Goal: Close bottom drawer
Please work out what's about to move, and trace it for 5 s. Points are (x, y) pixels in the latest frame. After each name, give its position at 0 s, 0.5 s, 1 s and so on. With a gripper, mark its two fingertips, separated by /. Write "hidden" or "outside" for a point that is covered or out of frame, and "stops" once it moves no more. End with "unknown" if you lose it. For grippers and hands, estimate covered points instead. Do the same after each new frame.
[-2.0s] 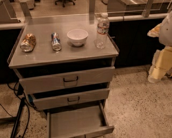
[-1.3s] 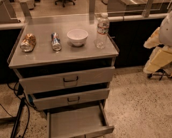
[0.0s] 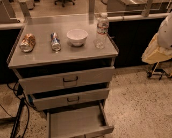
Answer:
robot gripper with yellow fingers: (142, 58)/(143, 60) (133, 79)/(134, 82) (126, 96)/(127, 98) (120, 108)/(122, 110) (116, 117)/(117, 119) (111, 126)/(113, 128) (107, 134)/(109, 136) (107, 134)/(109, 136) (107, 136)/(108, 137) outside outside

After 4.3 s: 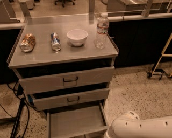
gray drawer with black handle: (78, 123) (78, 123) (78, 123) (78, 123) (78, 123) (78, 123) (78, 123) (78, 123) (77, 122) (76, 119) (75, 116)
robot gripper with yellow fingers: outside outside outside (97, 136)/(99, 137) (97, 136)/(99, 137) (96, 133)/(97, 136) (96, 132)/(97, 135) (95, 132)/(97, 134) (95, 130)/(97, 133) (96, 126)/(97, 129) (96, 120)/(97, 123)

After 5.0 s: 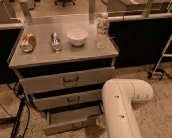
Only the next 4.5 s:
gray drawer with black handle: (75, 116) (75, 115) (75, 113) (74, 111) (74, 111) (74, 111) (74, 111) (73, 108) stops
robot gripper with yellow fingers: (96, 120)/(97, 123) (97, 118)/(97, 121) (96, 115)/(97, 117) (96, 112)/(97, 115) (96, 112)/(97, 115) (95, 112)/(96, 115) (95, 111)/(96, 114) (93, 107)/(93, 110) (91, 106)/(92, 109) (94, 108)/(95, 111)

